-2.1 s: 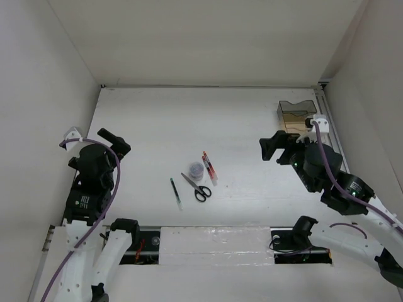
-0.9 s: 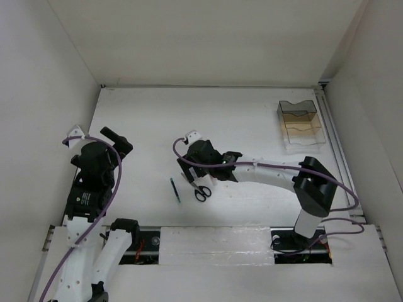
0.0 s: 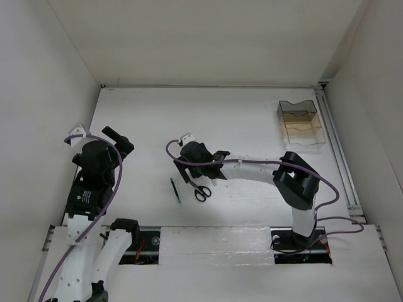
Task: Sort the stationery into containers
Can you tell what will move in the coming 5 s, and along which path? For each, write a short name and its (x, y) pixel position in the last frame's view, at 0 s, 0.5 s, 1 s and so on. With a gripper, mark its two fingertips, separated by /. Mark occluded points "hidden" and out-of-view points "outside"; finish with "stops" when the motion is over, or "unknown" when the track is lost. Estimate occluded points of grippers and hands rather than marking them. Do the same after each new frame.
clear tub of paper clips: (196, 171) hidden hidden hidden (290, 94) (290, 90) (288, 90) (288, 94) (290, 104) (293, 111) (293, 111)
robot's right gripper: (185, 174)/(201, 164) (188, 175)/(200, 167) (191, 172)/(203, 165) (230, 106)/(244, 105) (283, 86)/(295, 91) (287, 90)/(299, 95) (285, 94)/(297, 98) (283, 89)/(296, 91) (289, 98)/(301, 101) (289, 109)/(301, 112) (286, 107)/(303, 113)

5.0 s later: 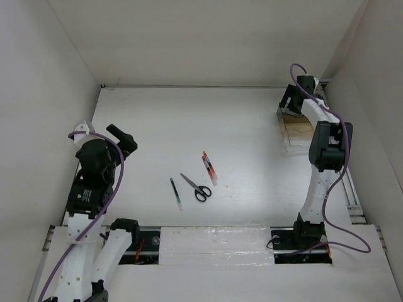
robot's right gripper: (286, 107)/(304, 113) (286, 96)/(304, 105) (251, 95)/(273, 100) (223, 147)/(240, 143) (211, 161)/(223, 157) (207, 167)/(216, 163) (209, 164)/(216, 161) (211, 164)/(218, 161) (211, 163)/(218, 161) (209, 164)/(216, 161) (211, 162)/(214, 161)

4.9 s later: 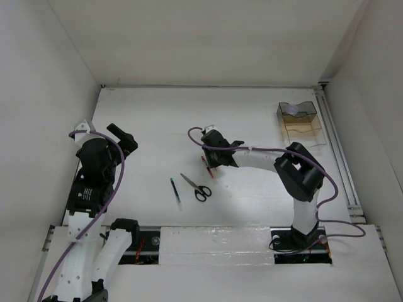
orange pen: (212, 162) (212, 161) (253, 131) (297, 116) (299, 124) (300, 123) (299, 125) hidden (297, 128) stops
robot's left gripper: (110, 150)/(131, 135) (111, 150)/(132, 135) (111, 150)/(132, 135) (113, 150)/(134, 135) (117, 150)/(138, 136) (118, 150)/(139, 136) (117, 149)/(139, 136) (114, 133)/(137, 119) (125, 137)/(147, 125) (123, 144)/(145, 132) (123, 144)/(145, 132)
robot's right gripper: (210, 163)/(214, 161) (213, 161)/(214, 161) (265, 114)/(266, 115) (299, 112)/(300, 113) (303, 121)/(303, 122) (305, 121)/(305, 122) (303, 112)/(306, 126) (267, 94)/(276, 106) (199, 143)/(214, 142) (205, 168)/(217, 165) (209, 171)/(209, 171)

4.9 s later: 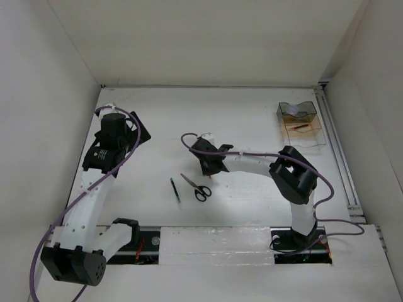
red pen: (208, 171) (234, 129) (292, 118) (302, 108) (300, 118) (299, 123) stops
green pen: (176, 194) (176, 194) (176, 194) (176, 194) (176, 194) (176, 194) (176, 194) (176, 194) (176, 194) (176, 194) (196, 167)
robot's left gripper: (123, 144)/(145, 132) (125, 144)/(147, 132) (129, 143)/(151, 132) (131, 143)/(153, 133) (132, 143)/(154, 133) (133, 143)/(155, 133) (133, 143)/(155, 133) (112, 150)/(132, 133) (98, 153)/(116, 132) stops
robot's right gripper: (209, 171)/(209, 171) (234, 132)/(234, 132) (289, 118)/(289, 118) (302, 108)/(302, 108) (301, 118)/(301, 118) (302, 119)/(302, 120) (298, 110)/(300, 122) (203, 118)/(214, 121) (171, 184)/(183, 180) (175, 196)/(185, 192) (176, 193)/(176, 193)

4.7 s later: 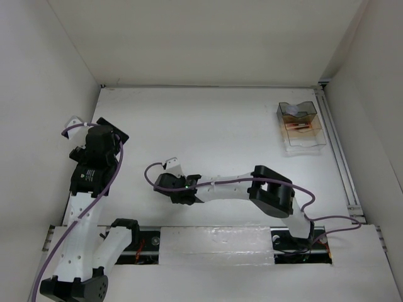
green pen: (176, 194) (211, 147) (252, 112) (304, 118) (305, 118) hidden hidden hidden hidden hidden hidden
robot's left gripper: (98, 153)/(116, 132) (98, 153)/(115, 132) (97, 153)/(115, 132) (98, 150)/(117, 130) (101, 149)/(120, 130) (102, 148)/(121, 129) (116, 145)/(135, 129) (185, 178)/(206, 167) (190, 200)/(206, 189) (186, 208)/(199, 199) (187, 207)/(198, 199)
robot's right gripper: (176, 194)/(178, 193) (178, 181)/(178, 181) (259, 112)/(259, 112) (311, 115)/(311, 115) (306, 119)/(306, 119) (302, 115)/(303, 124) (276, 94)/(284, 112) (251, 105)/(266, 118) (255, 117)/(271, 127) (251, 120)/(267, 129) (249, 125)/(265, 133)

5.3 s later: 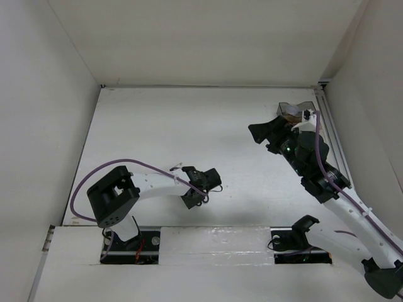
black-handled scissors: (197, 191) (212, 181) (208, 163) (207, 159) (210, 153) (220, 142) (277, 118) (316, 127) (312, 132) (308, 136) (304, 140)
robot's left gripper: (193, 204)/(196, 202) (207, 192)/(208, 192) (199, 176)/(199, 176) (197, 171)/(197, 171) (190, 172)/(204, 170) (182, 165)/(207, 160) (161, 164)/(186, 156) (156, 156)/(181, 149) stops
robot's right gripper: (250, 125)/(265, 133) (249, 123)/(263, 131) (215, 150)/(227, 151) (201, 163)/(207, 162) (203, 159)/(204, 159) (218, 142)/(218, 142) (277, 116)/(278, 117) (323, 125)/(323, 126) (314, 130)/(314, 131) (309, 136)/(309, 137) (305, 140)/(305, 141)

